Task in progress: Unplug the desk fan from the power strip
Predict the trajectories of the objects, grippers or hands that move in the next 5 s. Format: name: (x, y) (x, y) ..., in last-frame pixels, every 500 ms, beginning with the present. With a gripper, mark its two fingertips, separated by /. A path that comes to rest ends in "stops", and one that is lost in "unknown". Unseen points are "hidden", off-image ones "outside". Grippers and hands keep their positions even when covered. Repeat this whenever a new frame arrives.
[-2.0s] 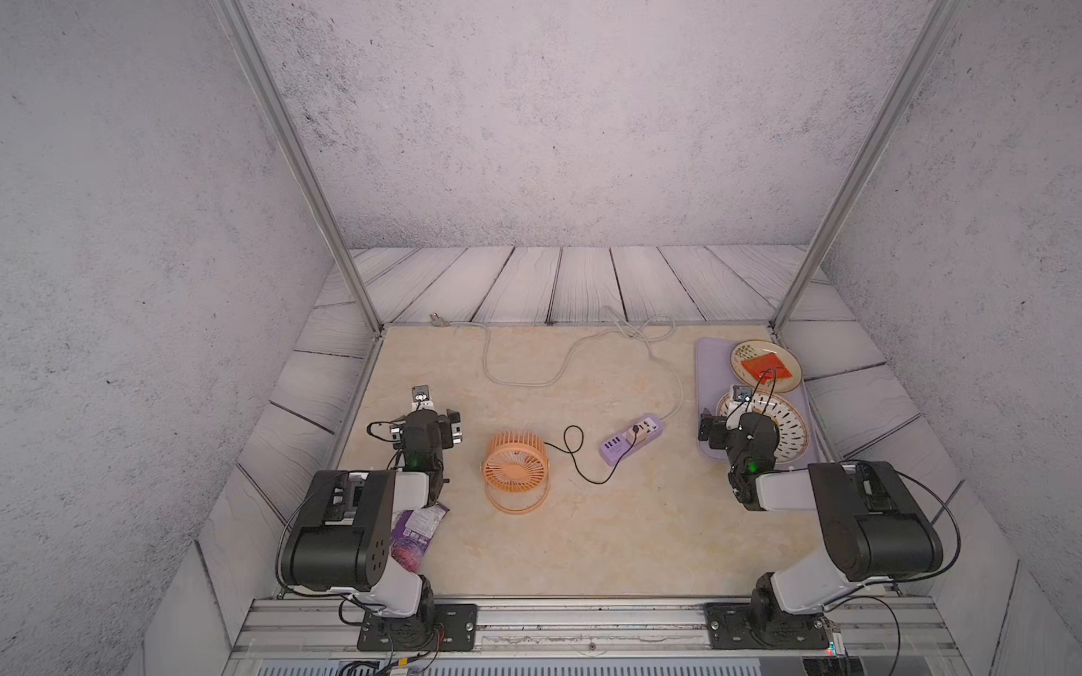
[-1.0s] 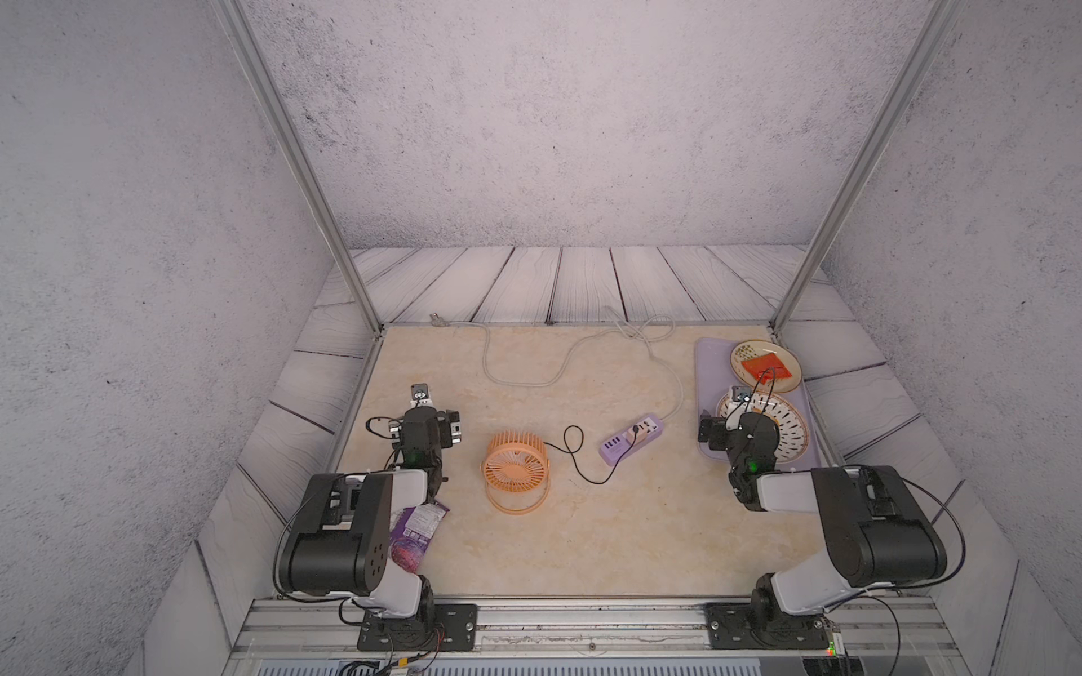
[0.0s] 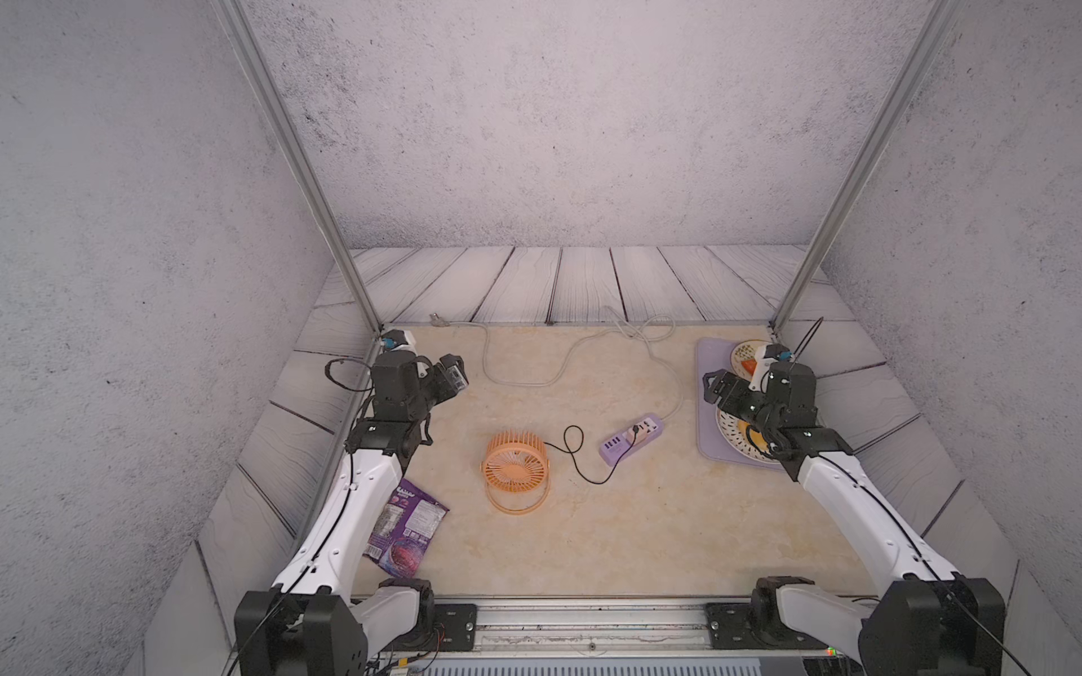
left gripper: (456, 360)/(465, 384) (546, 407)/(543, 433) (592, 407)/(585, 434) (613, 423)/(606, 450) (617, 439)/(616, 464) (612, 444)/(625, 463) (614, 449)/(629, 465) (615, 456)/(631, 472) stops
right gripper: (703, 399)/(707, 375) (700, 433)/(690, 411) (698, 450)/(686, 429) (698, 455)/(686, 435) (698, 457)/(686, 436) (698, 458)/(686, 438) (698, 459)/(686, 439) stops

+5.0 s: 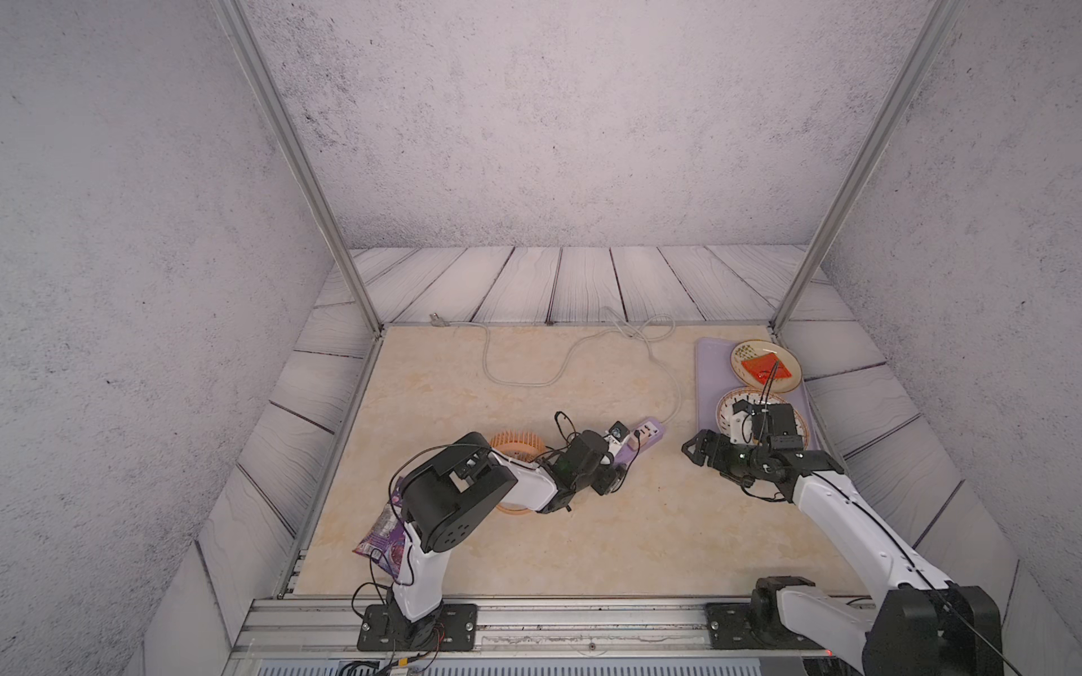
right gripper: (695, 465)/(681, 446) (693, 467)/(678, 448) (684, 472)/(668, 453) (670, 479)/(658, 456) (661, 485)/(650, 457) (652, 490)/(638, 462) (647, 491)/(632, 464) (645, 485)/(631, 458) stops

